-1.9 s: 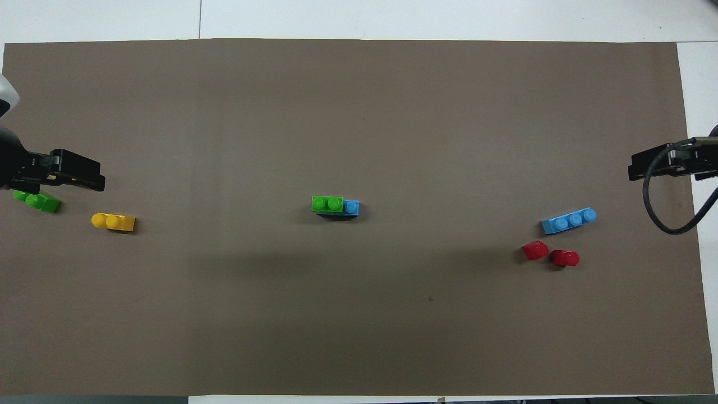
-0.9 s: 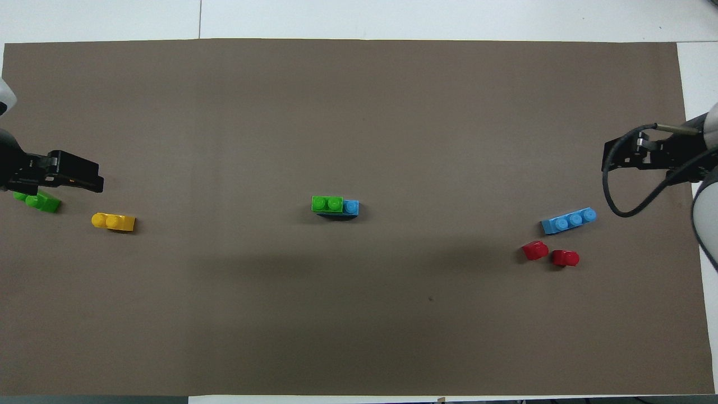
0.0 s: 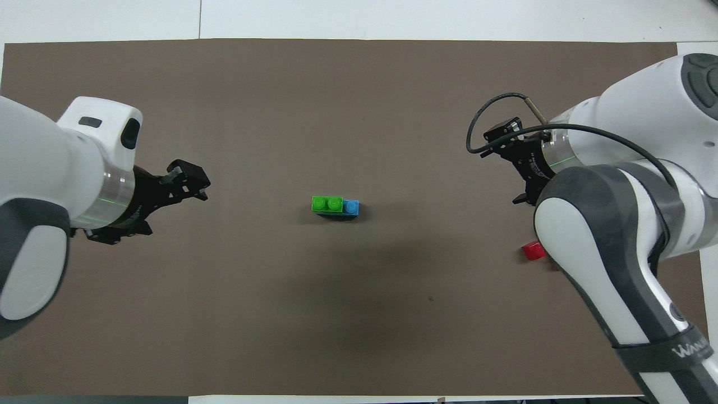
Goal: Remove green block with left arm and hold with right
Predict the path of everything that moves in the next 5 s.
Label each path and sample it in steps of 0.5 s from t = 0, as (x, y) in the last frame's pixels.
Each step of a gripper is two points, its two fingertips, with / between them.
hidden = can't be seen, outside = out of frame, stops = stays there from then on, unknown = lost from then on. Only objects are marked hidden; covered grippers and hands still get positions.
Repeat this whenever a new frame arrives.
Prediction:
robot's left gripper: (199, 193)/(148, 225) (268, 192)/(247, 243) (305, 189)/(299, 238) (306, 180)/(305, 225) (308, 178)/(311, 220) (313, 178)/(316, 219) (316, 177)/(318, 218) (316, 180)/(319, 220) (316, 179)/(320, 220) (317, 181)/(320, 218) (321, 193)/(322, 208)
robot's right gripper: (515, 197)/(485, 155) (462, 206)/(445, 161) (422, 215)/(412, 170) (396, 224)/(387, 182) (380, 224)/(372, 183) (366, 222)/(364, 181) (359, 225)/(358, 185) (355, 225)/(354, 186) (352, 216)/(351, 198) (352, 214)/(351, 200) (354, 210)/(354, 196)

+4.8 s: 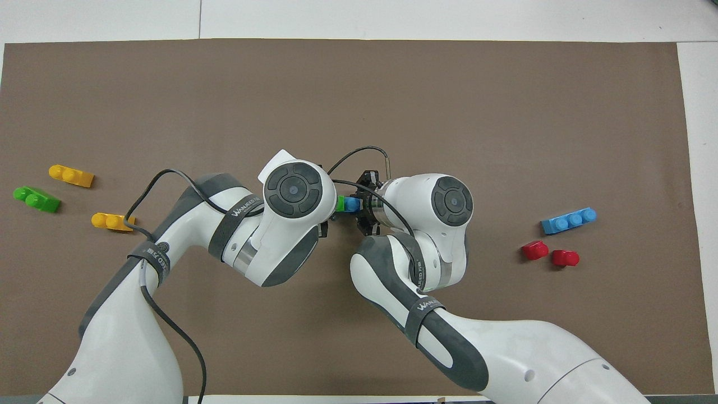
green block: (330, 203) (325, 196) (247, 174) (180, 166) (143, 169) (134, 168) stops
blue block: (341, 205) (338, 201) (339, 204) (387, 190) (480, 180) (526, 185) stops
robot's left gripper: (320, 192)/(321, 210) (316, 189)/(317, 204) (237, 159)/(239, 176) (165, 154)/(165, 171) (134, 159)/(131, 175) (125, 155)/(121, 170) (126, 154)/(122, 168) (130, 154)/(124, 167) (134, 145)/(117, 176) (111, 127)/(90, 164) (109, 137)/(69, 165)
robot's right gripper: (353, 211)/(353, 197) (351, 206)/(351, 192) (352, 212)/(352, 197) (384, 194)/(382, 179) (507, 181)/(501, 166) (542, 189)/(537, 174) (538, 189)/(534, 175) (541, 189)/(537, 175) (538, 192)/(534, 172) (554, 186)/(545, 150) (561, 186)/(550, 147)

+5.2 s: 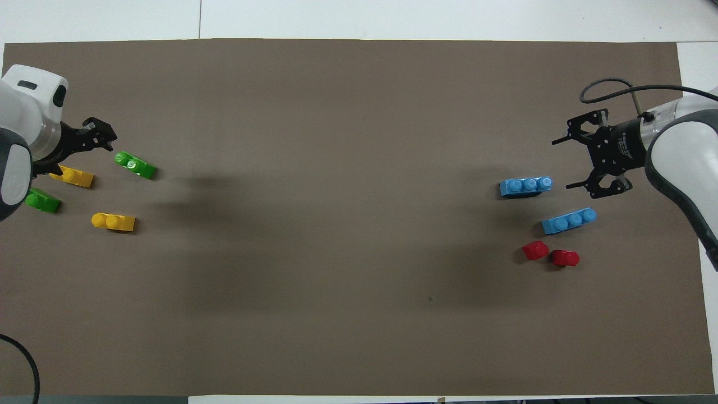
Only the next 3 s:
robot's left gripper: (104, 145)/(58, 168) (99, 165)/(43, 180) (96, 175)/(37, 189) (88, 187)/(26, 199) stops
robot's right gripper: (568, 184)/(555, 144) (617, 185)/(587, 140) (669, 204)/(613, 181) (701, 197)/(637, 189) stops

